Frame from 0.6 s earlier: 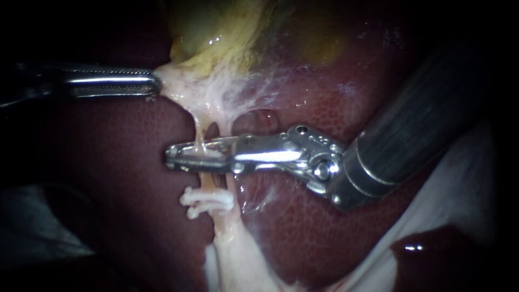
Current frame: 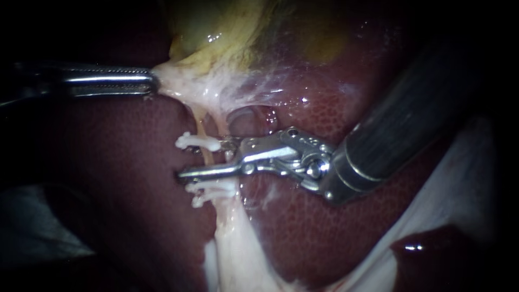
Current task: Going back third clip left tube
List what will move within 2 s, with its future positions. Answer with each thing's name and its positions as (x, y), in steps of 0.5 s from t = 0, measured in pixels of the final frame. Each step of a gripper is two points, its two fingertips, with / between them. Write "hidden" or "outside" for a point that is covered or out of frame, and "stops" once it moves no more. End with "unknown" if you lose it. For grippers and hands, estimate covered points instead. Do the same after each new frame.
white surgical clip: (198, 142) (197, 141) (195, 141) (199, 144) (216, 153)
gallbladder: (242, 45) (241, 45) (240, 45) (242, 46) (252, 51)
yellowish tissue tube: (208, 162) (208, 162) (206, 161) (210, 164) (224, 173)
left gripper: (157, 75)/(157, 88) (154, 75)/(154, 88) (152, 75)/(152, 88) (159, 78)/(159, 91) (184, 88)/(184, 100)
right gripper: (183, 142)/(178, 175) (223, 148)/(221, 185) (284, 152)/(287, 201) (318, 140)/(320, 191) (327, 137)/(327, 188)

